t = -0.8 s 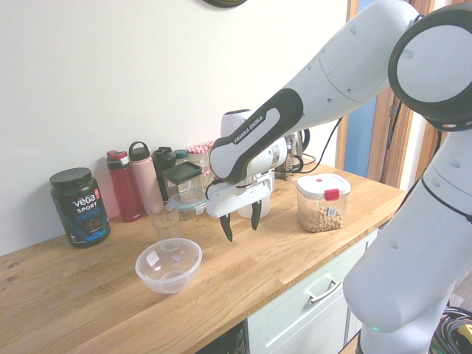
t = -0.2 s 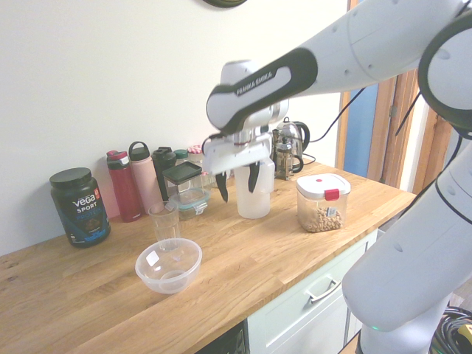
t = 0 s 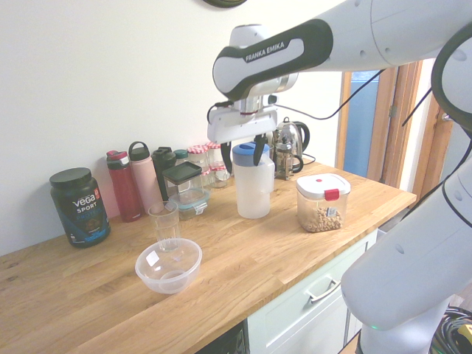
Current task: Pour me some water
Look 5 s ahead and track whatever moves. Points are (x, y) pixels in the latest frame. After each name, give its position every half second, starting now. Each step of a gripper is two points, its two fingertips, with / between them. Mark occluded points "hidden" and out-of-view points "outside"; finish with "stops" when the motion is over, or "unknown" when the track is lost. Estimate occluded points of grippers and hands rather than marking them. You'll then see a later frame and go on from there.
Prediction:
plastic pitcher with blue lid: (253, 181) (253, 181) (253, 181) (253, 181) (253, 181) (252, 182) (258, 164) (239, 155) (221, 162) (210, 174) (202, 184)
robot gripper: (230, 173)/(256, 166) (258, 164)/(283, 158) (261, 172)/(280, 165) (262, 179)/(277, 171) (263, 180)/(273, 174) (264, 178)/(269, 175) (270, 158)/(275, 156) (254, 147)/(260, 144) (238, 151)/(243, 148) (226, 160)/(229, 157) (214, 169)/(217, 166)

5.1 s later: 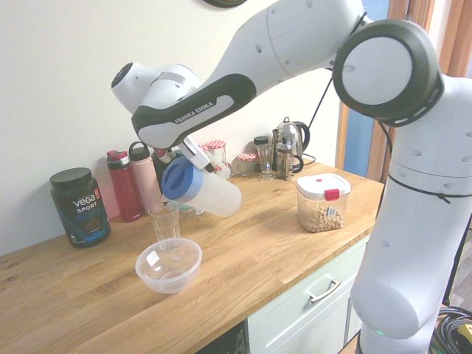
plastic pitcher with blue lid: (201, 187) (194, 187) (193, 185) (196, 192) (197, 185) (201, 154) (222, 157) (236, 164) (243, 169) (246, 173) (246, 181)
robot gripper: (211, 172)/(214, 169) (201, 172)/(204, 169) (201, 168)/(205, 165) (206, 173)/(209, 170) (207, 166)/(210, 163) (214, 138)/(218, 135) (233, 143)/(237, 139) (244, 154)/(249, 150) (249, 162)/(254, 158) (250, 169)/(258, 163) (251, 177)/(261, 168)

